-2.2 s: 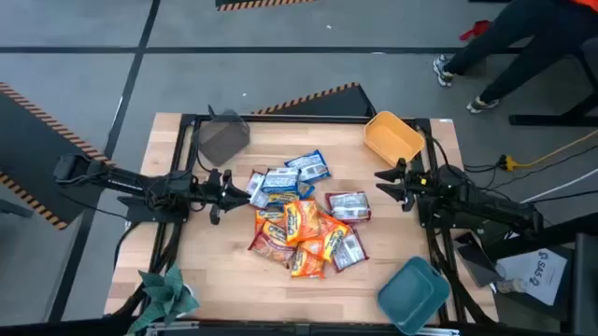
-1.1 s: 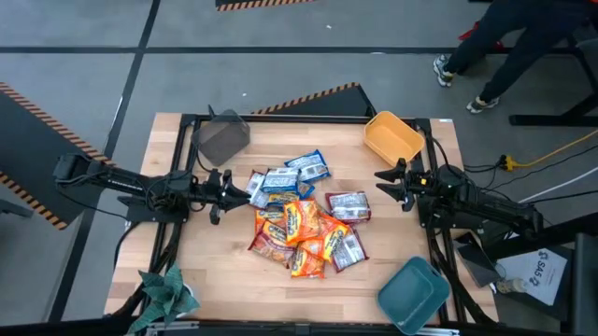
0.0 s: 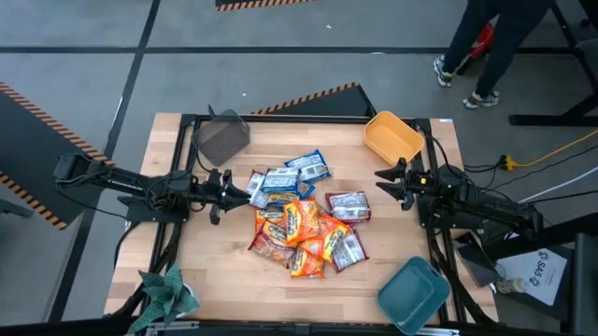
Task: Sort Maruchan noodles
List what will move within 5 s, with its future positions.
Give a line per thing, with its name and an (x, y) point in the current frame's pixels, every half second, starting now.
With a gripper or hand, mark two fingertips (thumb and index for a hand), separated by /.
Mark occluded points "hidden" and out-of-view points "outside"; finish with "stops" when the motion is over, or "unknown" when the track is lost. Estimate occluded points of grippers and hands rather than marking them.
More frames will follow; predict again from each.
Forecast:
dark red noodle packet with white label: (349, 206) (349, 206) (349, 206) (349, 206) (349, 206) (349, 206) (349, 207) (350, 206) (355, 205) (370, 220) (400, 267)
robot's left gripper: (251, 197)/(250, 201) (250, 183)/(249, 187) (234, 151)/(231, 153) (254, 161)/(255, 165) (257, 168)/(259, 173) (266, 175)/(267, 179) stops
robot's right gripper: (375, 185)/(374, 176) (389, 162)/(385, 157) (378, 156)/(375, 149) (331, 187)/(332, 178) (349, 190)/(351, 179) (355, 205)/(358, 190) (355, 211)/(358, 194) (356, 206)/(357, 202) (357, 200)/(357, 197) (376, 218)/(376, 215) (414, 268)/(414, 265)

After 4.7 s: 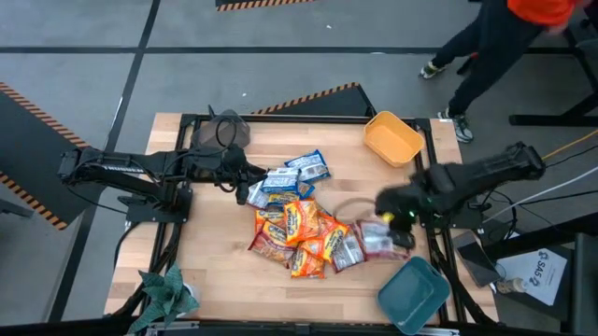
dark red noodle packet with white label: (382, 240) (411, 285) (406, 302) (403, 307) (404, 303) stops
human hand: (550, 31)/(554, 35) (540, 65)/(546, 70) (566, 103)/(571, 113) outside outside outside outside outside outside outside outside
robot's left gripper: (267, 172)/(268, 176) (266, 170)/(268, 174) (266, 169)/(268, 173) (266, 169)/(267, 173) (266, 169)/(267, 173) (266, 170)/(267, 174) (267, 178)/(268, 181) (263, 192)/(263, 196) (275, 207)/(274, 212) (284, 213)/(283, 216) (288, 216)/(288, 216)
robot's right gripper: (391, 240)/(391, 237) (421, 279)/(420, 275) (419, 294)/(417, 290) (415, 296)/(412, 292) (414, 301)/(409, 296) (414, 296)/(406, 282) (370, 243)/(372, 229) (318, 220)/(322, 209) (308, 213)/(314, 205) (307, 211)/(314, 203) (311, 206)/(320, 200)

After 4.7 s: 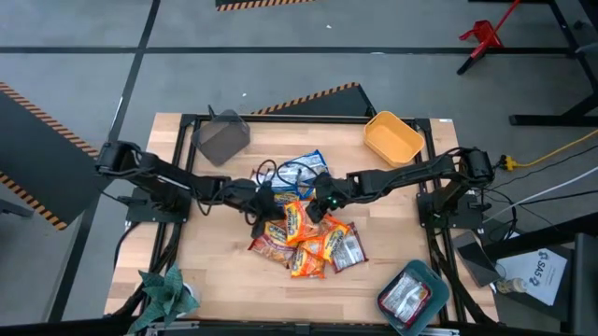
orange noodle packet: (302, 220) (300, 221) (298, 222) (297, 222) (298, 222) (300, 221) (306, 205) (311, 181) (329, 150) (367, 124) (387, 120)
robot's left gripper: (287, 217)/(287, 219) (289, 213)/(289, 213) (288, 212)/(288, 212) (288, 212)/(288, 212) (288, 210)/(288, 210) (299, 212)/(299, 212) (311, 192)/(311, 192) (305, 173)/(306, 173) (309, 146)/(309, 146) stops
robot's right gripper: (308, 207)/(317, 200) (310, 208)/(319, 202) (306, 212)/(314, 207) (300, 216)/(307, 211) (304, 213)/(304, 213) (305, 212)/(305, 211) (315, 193)/(316, 193) (313, 170)/(313, 170) (338, 138)/(338, 138) (375, 117)/(375, 117) (394, 112)/(394, 112)

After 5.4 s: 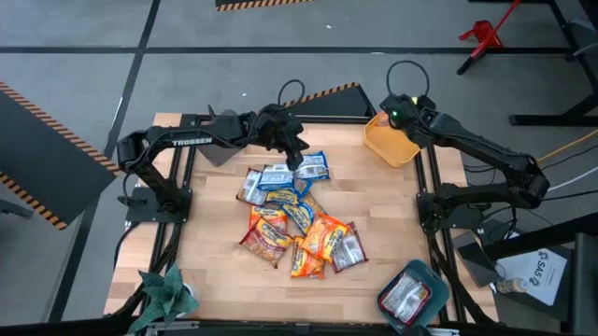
orange noodle packet: (392, 121) (391, 128) (388, 136) stops
robot's left gripper: (309, 147)/(309, 147) (309, 147)/(309, 147) (309, 147)/(309, 147) (308, 155)/(308, 155) (308, 156)/(308, 156) (307, 153)/(307, 153) (308, 152)/(308, 153) (306, 163)/(306, 163) (270, 172)/(270, 172) (261, 183)/(261, 183) (260, 185)/(260, 185)
robot's right gripper: (399, 112)/(399, 112) (395, 118)/(395, 118) (388, 121)/(393, 124) (375, 141)/(384, 141) (378, 150)/(387, 148) (379, 150)/(387, 148) (377, 140)/(385, 140) (347, 131)/(355, 130) (300, 158)/(310, 155) (289, 173)/(303, 171) (286, 174)/(299, 173)

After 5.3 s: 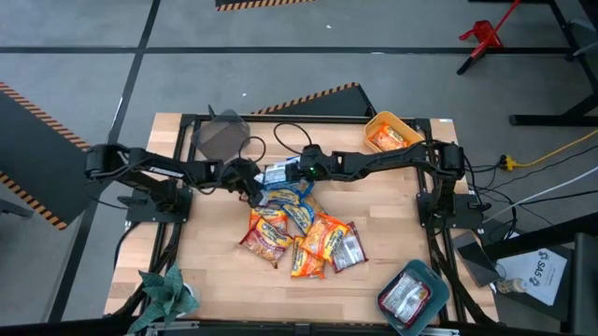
blue noodle packet: (279, 175) (280, 174) (277, 169) (268, 146) (251, 125) (235, 121) (240, 120) (239, 125) stops
robot's left gripper: (265, 188)/(265, 188) (267, 188)/(267, 188) (270, 190)/(270, 190) (252, 177)/(252, 177) (226, 146)/(226, 146) (224, 145)/(224, 145) (224, 144)/(224, 144) (224, 143)/(224, 143) (230, 149)/(230, 149) (277, 167)/(278, 169) (289, 160)/(291, 163)
robot's right gripper: (286, 171)/(299, 170) (280, 178)/(292, 178) (279, 174)/(283, 174) (270, 146)/(274, 145) (250, 131)/(254, 130) (237, 126)/(240, 125) (241, 123)/(246, 121) (240, 123)/(249, 117) (274, 118)/(283, 112) (326, 132)/(337, 123) (327, 146)/(342, 140)

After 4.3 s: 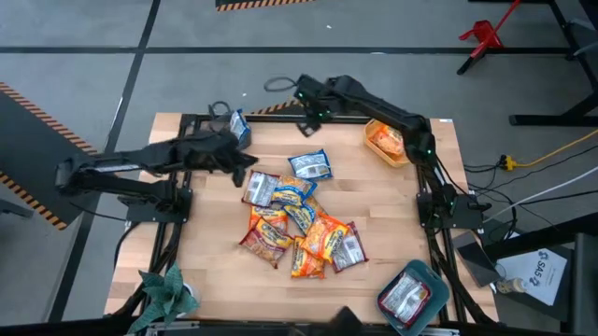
blue noodle packet: (310, 165) (310, 165) (310, 165) (309, 165) (308, 165) (305, 161) (298, 152) (291, 143) (249, 120) (235, 120) (234, 123)
robot's left gripper: (260, 160)/(261, 160) (287, 164)/(289, 167) (294, 165)/(297, 168) (301, 168)/(303, 170) (298, 171)/(300, 173) (297, 172)/(299, 174) (297, 165)/(300, 167) (288, 137)/(289, 139) (254, 112)/(254, 113) (247, 112)/(247, 114) (248, 117)/(248, 119)
robot's right gripper: (315, 124)/(325, 117) (339, 141)/(353, 131) (323, 161)/(337, 158) (319, 160)/(332, 159) (313, 163)/(326, 161) (307, 168)/(316, 167) (311, 166)/(312, 166) (293, 139)/(293, 139) (253, 117)/(253, 116) (240, 117)/(240, 116) (238, 120)/(240, 119)

